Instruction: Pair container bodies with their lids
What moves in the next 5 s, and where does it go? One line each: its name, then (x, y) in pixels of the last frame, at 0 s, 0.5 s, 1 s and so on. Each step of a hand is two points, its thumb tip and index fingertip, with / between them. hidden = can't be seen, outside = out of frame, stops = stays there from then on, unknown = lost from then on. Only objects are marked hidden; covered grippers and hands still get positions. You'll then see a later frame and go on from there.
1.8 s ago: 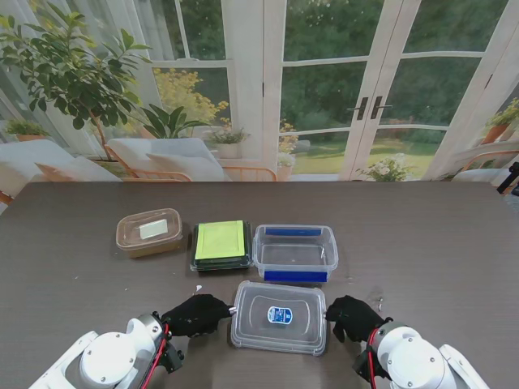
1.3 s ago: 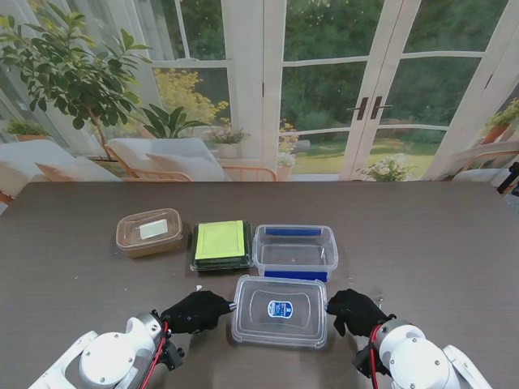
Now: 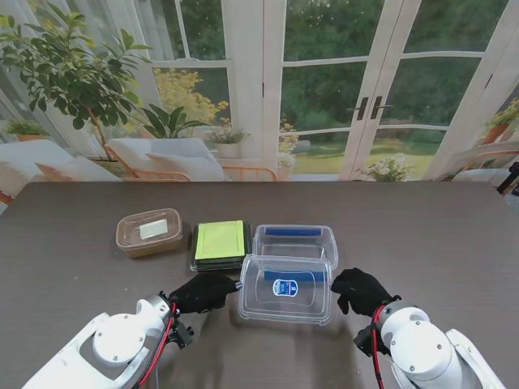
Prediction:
clear plastic lid with blue label: (285, 289) (288, 273) (290, 259) (291, 248) (293, 245) (295, 243) (294, 243) (293, 243) (293, 242) stops
left hand: (238, 289)/(242, 284) (241, 271)/(245, 265) (244, 255)/(248, 248) (246, 244)/(250, 235) (248, 242)/(252, 232) (251, 241)/(255, 230) (250, 243)/(254, 232) (248, 246)/(253, 233) (247, 244)/(252, 232) (249, 243)/(254, 230) (253, 244)/(256, 231)
right hand: (331, 289)/(333, 284) (332, 273)/(335, 268) (333, 257)/(337, 253) (333, 245)/(337, 241) (333, 240)/(338, 236) (333, 236)/(338, 231) stops

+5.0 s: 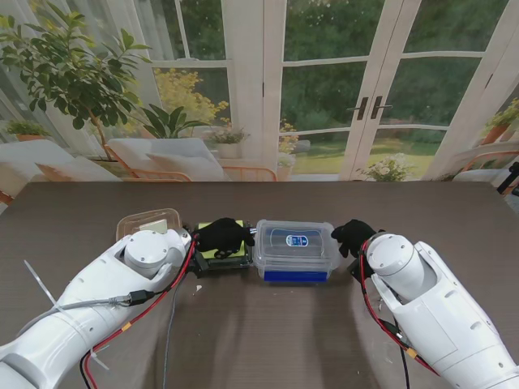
left hand: (253, 244)/(256, 231) (252, 245)/(256, 233) (251, 247)/(253, 234) (249, 248)/(250, 235) (247, 246)/(247, 233) (248, 236)/(247, 224) (255, 230)/(252, 220) (262, 236)/(258, 225) (263, 243)/(259, 232) (264, 247)/(260, 236) (263, 249)/(260, 238)
right hand: (331, 235)/(337, 230) (330, 236)/(336, 231) (329, 237)/(335, 232) (328, 238)/(334, 232) (327, 239)/(333, 233) (327, 239)/(332, 233) (326, 238)/(332, 233) (326, 240)/(331, 235) (326, 240)/(332, 235) (329, 240)/(334, 235) (322, 242)/(327, 236)

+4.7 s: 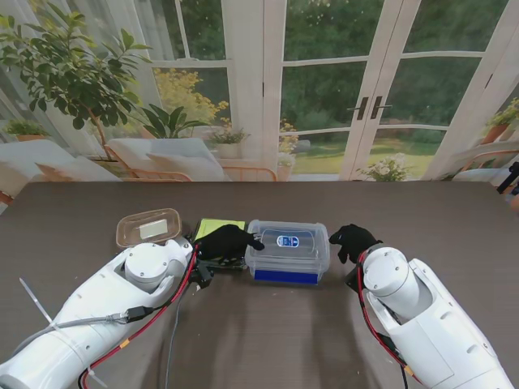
left hand: (264, 248)/(260, 237) (263, 250)/(259, 239) (264, 257)/(259, 247) (261, 254)/(256, 244) (254, 231)/(250, 220) (261, 222)/(258, 212) (264, 224)/(267, 218) (265, 226)/(269, 222) (266, 229)/(270, 226) (266, 233)/(270, 229) (266, 238)/(271, 235)
right hand: (329, 241)/(334, 236) (319, 243)/(324, 237) (319, 258)/(324, 251) (315, 257)/(320, 250) (313, 256)/(318, 250) (307, 268)/(313, 261) (305, 274)/(311, 267) (303, 278)/(309, 272) (303, 280)/(308, 274) (307, 279)/(312, 273) (311, 277)/(316, 270)

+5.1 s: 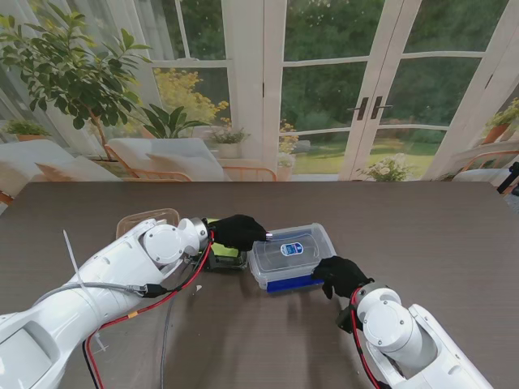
clear plastic lid with blue label: (291, 250) (292, 249) (293, 249) (293, 249) (294, 247) (295, 246) (295, 247) (296, 247) (299, 250) (301, 253) (302, 257)
clear container with blue latches: (291, 259) (292, 257) (293, 257) (293, 257) (294, 255) (295, 254) (295, 255) (296, 255) (298, 258) (300, 261) (301, 264)
left hand: (266, 239)/(272, 236) (267, 240)/(272, 237) (265, 234)/(271, 230) (265, 236)/(270, 232) (270, 239)/(275, 235) (271, 239)/(276, 235) (269, 238)/(275, 235) (268, 241)/(273, 238) (270, 248)/(275, 245) (271, 256)/(277, 254) (271, 264)/(277, 262)
right hand: (311, 276)/(316, 270) (314, 274)/(319, 267) (316, 273)/(320, 266) (317, 272)/(322, 265) (319, 270)/(323, 264) (321, 267)/(326, 261) (324, 265)/(328, 260) (324, 266)/(328, 260) (326, 265)/(330, 260) stops

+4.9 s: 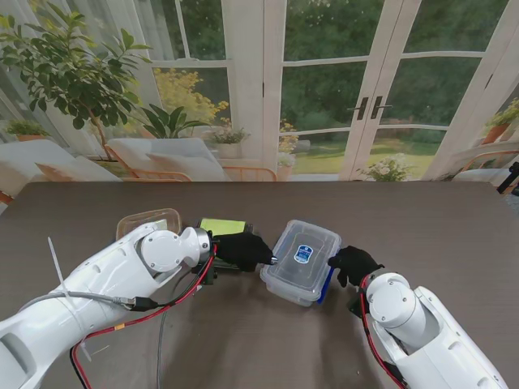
left hand: (271, 263)/(277, 260) (273, 269)/(280, 267) (272, 270)/(279, 267) (271, 269)/(278, 267) (269, 267)/(275, 265) (265, 260)/(272, 258) (265, 248)/(272, 246) (266, 235)/(272, 233) (267, 227)/(273, 224) (273, 231)/(278, 228) (277, 235)/(281, 233)
right hand: (328, 263)/(332, 259) (326, 260)/(331, 256) (326, 260)/(331, 256) (327, 256)/(332, 252) (325, 246)/(329, 241) (313, 239)/(316, 231) (308, 249)/(310, 233) (302, 259)/(303, 235) (299, 266)/(299, 237) stops

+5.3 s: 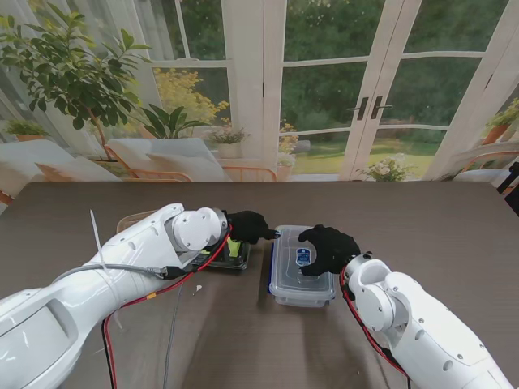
left hand: (275, 237)/(280, 234) (272, 238)/(278, 236) (273, 241)/(281, 236) (272, 241)/(281, 236) (264, 253)/(272, 244) (260, 279)/(268, 263) (263, 288)/(269, 271) (266, 294)/(271, 276) (268, 294)/(272, 276) (268, 294)/(270, 277) (268, 293)/(267, 279)

